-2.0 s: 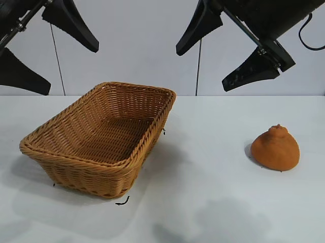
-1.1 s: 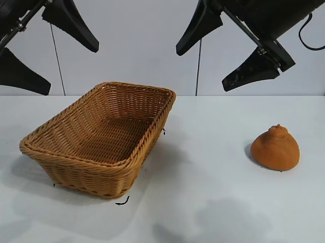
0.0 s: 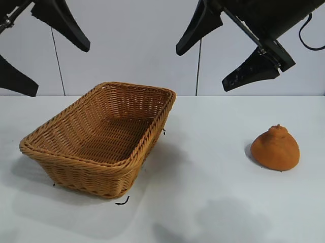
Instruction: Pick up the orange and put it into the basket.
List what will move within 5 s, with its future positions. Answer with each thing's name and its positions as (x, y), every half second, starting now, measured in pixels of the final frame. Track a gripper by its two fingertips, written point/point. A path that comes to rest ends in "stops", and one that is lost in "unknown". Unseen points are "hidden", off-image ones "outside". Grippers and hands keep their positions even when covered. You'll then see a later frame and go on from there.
brown wicker basket: (99, 139) (99, 139) (99, 139) (99, 139) (99, 139) (99, 139) (99, 139) (99, 139) (107, 126) (121, 119) (143, 128)
left gripper: (88, 50)/(36, 94) (89, 56)/(28, 113) (77, 95)/(18, 148) (81, 126)/(27, 178) (84, 146)/(35, 197) (88, 165)/(43, 214) (87, 168)/(59, 206) (81, 169)/(74, 188) (77, 151)/(74, 167) (76, 132)/(69, 141) (79, 130)/(65, 128)

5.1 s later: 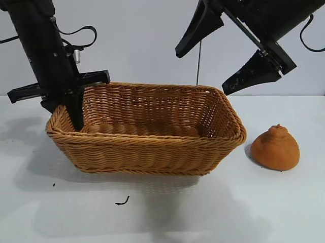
brown wicker basket: (146, 129) (137, 133) (137, 143) stops
left gripper: (79, 130)/(64, 127) (73, 135)/(59, 132) (79, 147)/(57, 147) (94, 138)/(46, 150) (87, 89)/(37, 98) (44, 61)/(1, 60) (13, 64)/(0, 63) outside outside outside outside

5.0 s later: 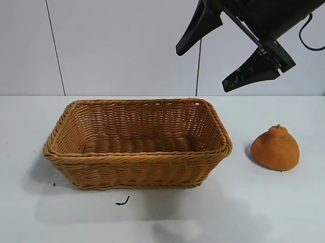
orange with knobbed top: (275, 149) (275, 149) (275, 149) (275, 149) (276, 149) (277, 132) (279, 94) (281, 55) (223, 67) (187, 102) (151, 138)
right gripper: (178, 54)/(224, 90) (201, 63)/(248, 94) (251, 84)/(303, 103) (269, 111)/(323, 120) (266, 144)/(310, 151) (271, 139)/(302, 142) (276, 101)/(302, 99) (281, 63)/(302, 56) (222, 74)/(244, 66) (178, 107)/(210, 101) (134, 140)/(176, 135)

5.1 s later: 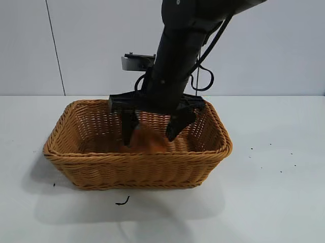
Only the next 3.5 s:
right gripper: (126, 145)/(170, 140) (156, 99)/(206, 92) (222, 82)/(270, 79) (286, 84)/(324, 82) (292, 93)/(324, 92) outside outside outside

